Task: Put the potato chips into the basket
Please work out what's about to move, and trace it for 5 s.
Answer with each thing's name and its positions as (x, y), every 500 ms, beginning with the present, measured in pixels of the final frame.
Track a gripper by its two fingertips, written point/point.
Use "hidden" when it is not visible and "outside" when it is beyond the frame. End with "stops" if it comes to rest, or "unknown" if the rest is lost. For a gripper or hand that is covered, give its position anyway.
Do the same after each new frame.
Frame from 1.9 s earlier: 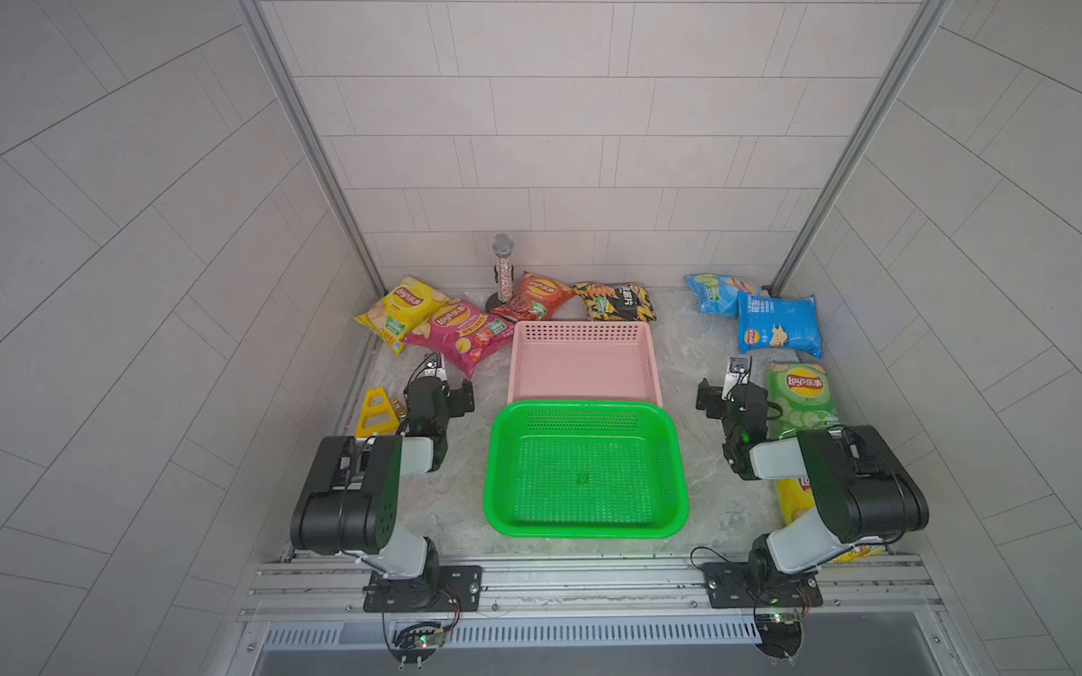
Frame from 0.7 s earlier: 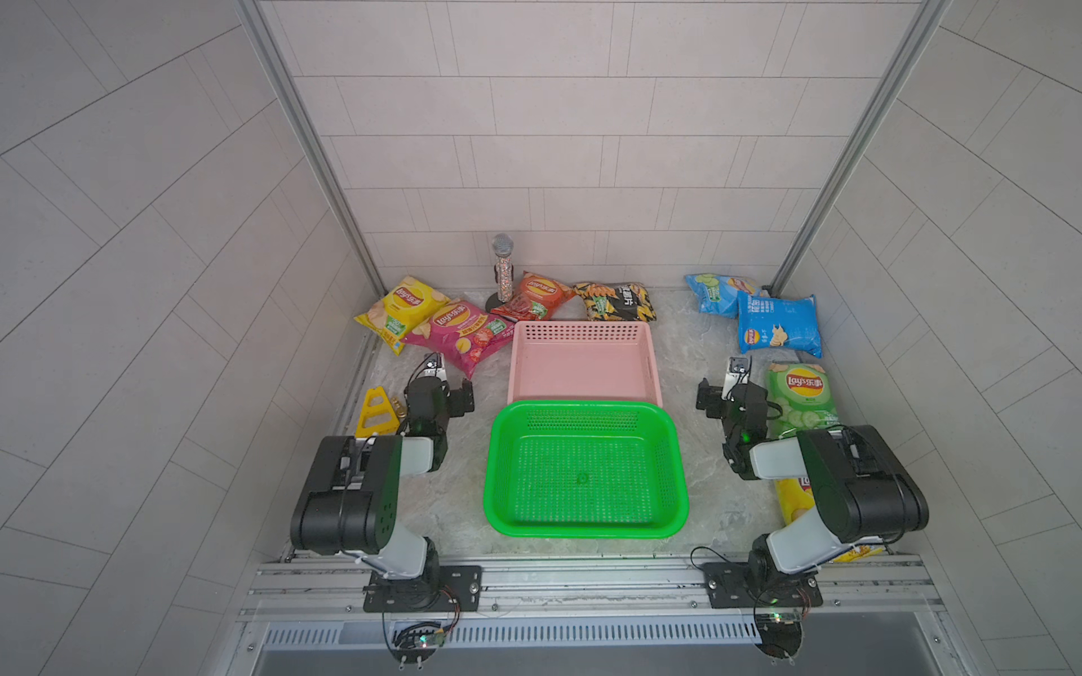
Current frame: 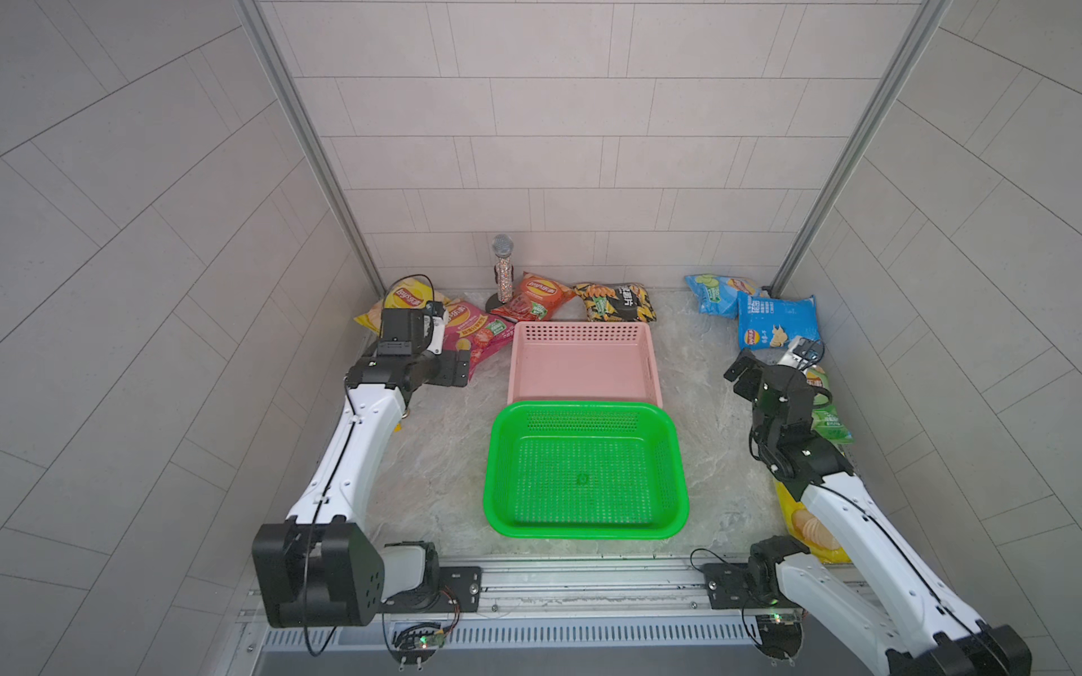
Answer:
left gripper: (468, 355)/(453, 355) (478, 390)/(464, 386) (482, 404)/(468, 399) stops
right gripper: (739, 353)/(788, 370) (735, 409)/(785, 414) (738, 420)/(788, 424) (745, 403)/(795, 411) (752, 385)/(801, 399) (749, 375)/(798, 389) (747, 367)/(795, 381) (747, 370)/(795, 386) (747, 372)/(794, 386) (755, 375)/(791, 383) (763, 378)/(788, 379)

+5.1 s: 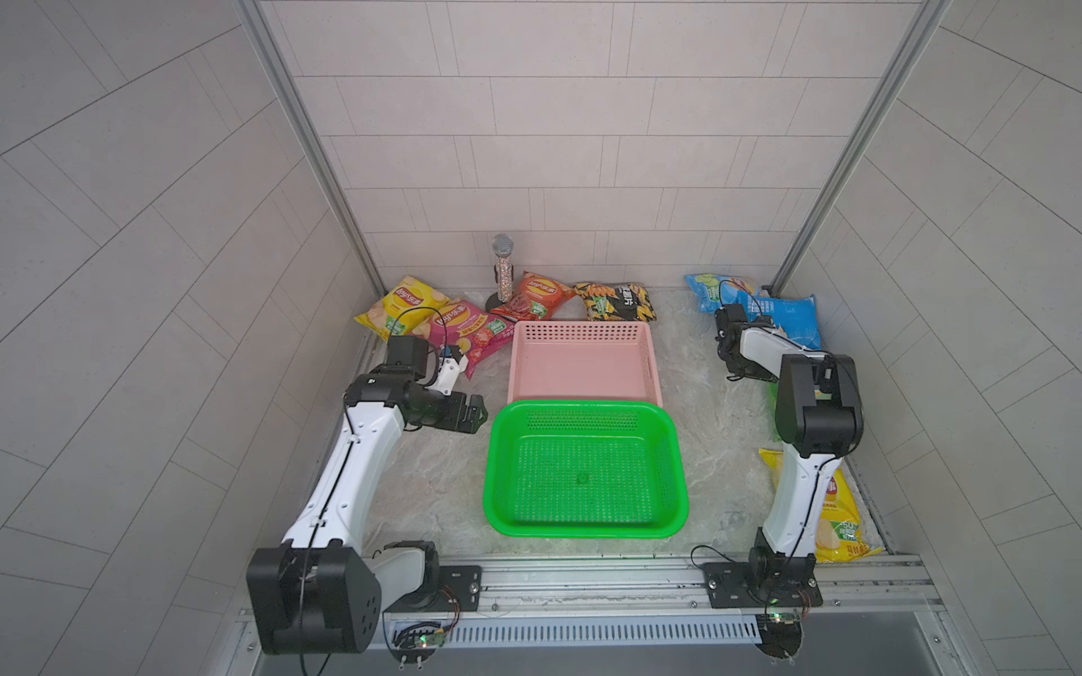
green chip bag: (808, 402) (808, 402) (806, 402) (788, 384) (689, 356) (582, 340) (536, 347) (544, 342) (543, 346) (542, 352) (542, 355)
right gripper: (764, 379)/(788, 379) (773, 380)/(784, 380) (773, 382)/(784, 382) (768, 373)/(778, 375) (685, 352)/(693, 349) (588, 348)/(595, 342) (540, 355)/(546, 348) (540, 350)/(547, 344) (533, 352)/(543, 347) (527, 361)/(543, 354) (534, 368)/(550, 356)

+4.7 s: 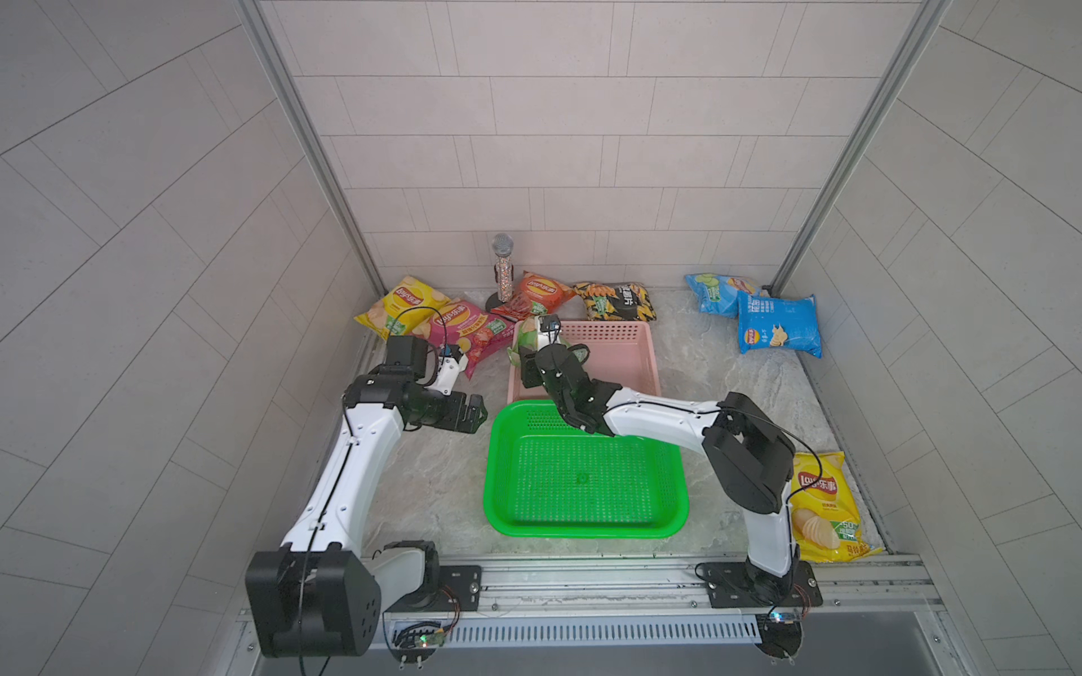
right gripper: (524, 367)/(544, 358) (541, 369)/(554, 355) (558, 372)/(564, 352) (565, 372)/(568, 349) (564, 367)/(567, 344) (595, 350)/(600, 329) (696, 396)/(725, 397) (738, 432)/(777, 447) (758, 454)/(801, 478) (755, 450)/(797, 476) (762, 455)/(791, 475)

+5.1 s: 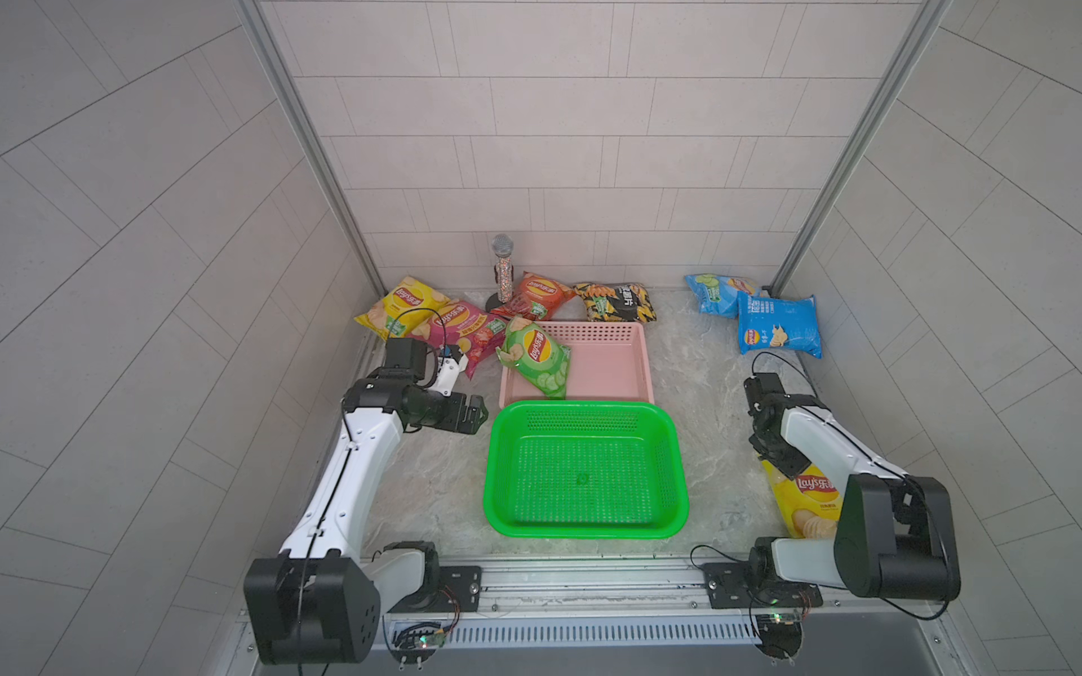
yellow chip bag: (817, 505) (822, 510) (820, 512) (825, 512) (830, 516) (829, 513) (814, 478) (768, 409) (678, 338) (606, 323) (582, 335)
right gripper: (766, 458)/(790, 475) (766, 466)/(791, 482) (768, 464)/(798, 482) (758, 466)/(793, 489) (768, 474)/(790, 488) (778, 477)/(788, 481) (778, 459)/(788, 461) (752, 408)/(760, 406) (679, 338)/(682, 332) (608, 316)/(610, 310) (579, 333)/(581, 325)

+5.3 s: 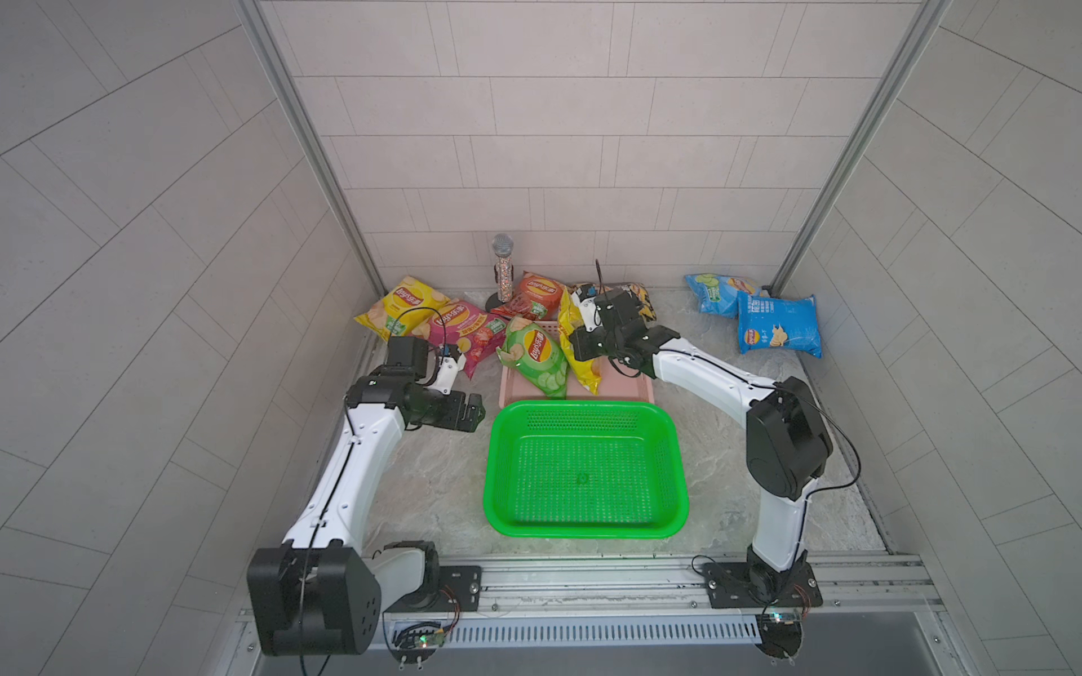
blue chip bag: (779, 324) (779, 324) (779, 324) (779, 324) (779, 324) (779, 324) (779, 324) (776, 326) (756, 317) (714, 298) (666, 310)
left gripper: (484, 407)/(470, 399) (484, 407)/(470, 399) (483, 407)/(469, 399) (482, 407)/(468, 399) (482, 407)/(468, 399) (482, 407)/(468, 399) (482, 407)/(468, 399) (482, 407)/(468, 399) (482, 407)/(468, 399) (483, 407)/(469, 399) (484, 388)/(471, 375)
right gripper: (571, 345)/(573, 336) (564, 352)/(567, 332) (615, 333)/(627, 314) (689, 312)/(715, 301) (707, 324)/(744, 334) (705, 338)/(744, 326) (715, 340)/(747, 325) (730, 335)/(743, 327) (723, 331)/(732, 326) (705, 328)/(712, 324) (673, 341)/(678, 336)

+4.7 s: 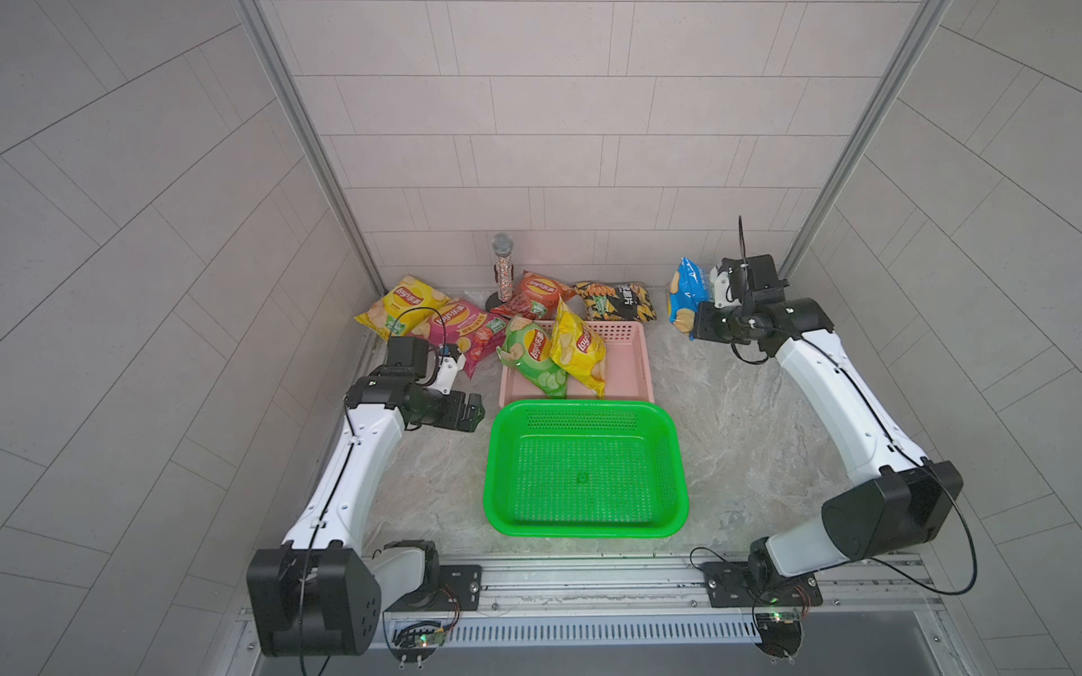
blue chip bag: (688, 297) (651, 318) (621, 350) (601, 387) (593, 411) (594, 412) (596, 410) (600, 384) (605, 341) (617, 321) (628, 323)
left gripper: (484, 407)/(470, 399) (485, 374)/(471, 360) (529, 366)/(516, 339) (560, 390)/(554, 346) (568, 412)/(570, 363) (572, 403)/(574, 377) (575, 393)/(576, 383) (583, 369)/(581, 361) (604, 329)/(598, 322) (622, 306)/(616, 301) (631, 308)/(625, 303)
right gripper: (692, 331)/(697, 326) (661, 348)/(665, 343) (638, 379)/(641, 373) (624, 412)/(627, 405) (619, 431)/(622, 424) (619, 431)/(622, 424) (621, 426)/(628, 411) (657, 404)/(661, 380) (703, 387)/(693, 364) (697, 392)/(684, 365) (695, 390)/(683, 363)

